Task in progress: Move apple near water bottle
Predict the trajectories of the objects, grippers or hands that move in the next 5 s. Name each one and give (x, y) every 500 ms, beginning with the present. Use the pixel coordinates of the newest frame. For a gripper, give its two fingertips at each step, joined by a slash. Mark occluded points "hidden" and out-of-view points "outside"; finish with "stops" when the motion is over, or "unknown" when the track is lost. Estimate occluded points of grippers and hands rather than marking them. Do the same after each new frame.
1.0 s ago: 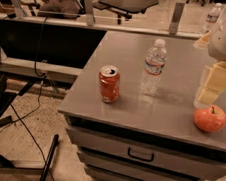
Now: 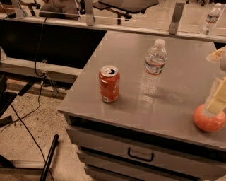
red apple: (209, 118) (209, 118) (209, 118) (209, 118) (209, 118) (208, 114) (207, 108) (202, 98) (191, 92) (181, 89) (177, 89)
robot gripper with yellow fingers: (207, 115)/(207, 59) (212, 124)/(213, 70) (216, 133)/(218, 81) (214, 136)/(215, 88) (212, 139)/(213, 95) (205, 129)/(209, 101) (203, 121)/(208, 96) (197, 111)/(202, 87) (186, 104)/(191, 81) (175, 101)/(182, 79) (171, 100)/(178, 79)

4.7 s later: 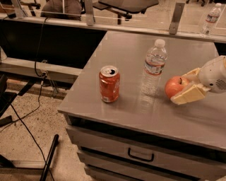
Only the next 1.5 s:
red apple: (178, 88) (177, 89) (178, 93) (179, 94)
robot gripper with yellow fingers: (172, 100)/(179, 78) (171, 101)/(178, 79) (176, 111)/(185, 69) (182, 111)/(191, 66)

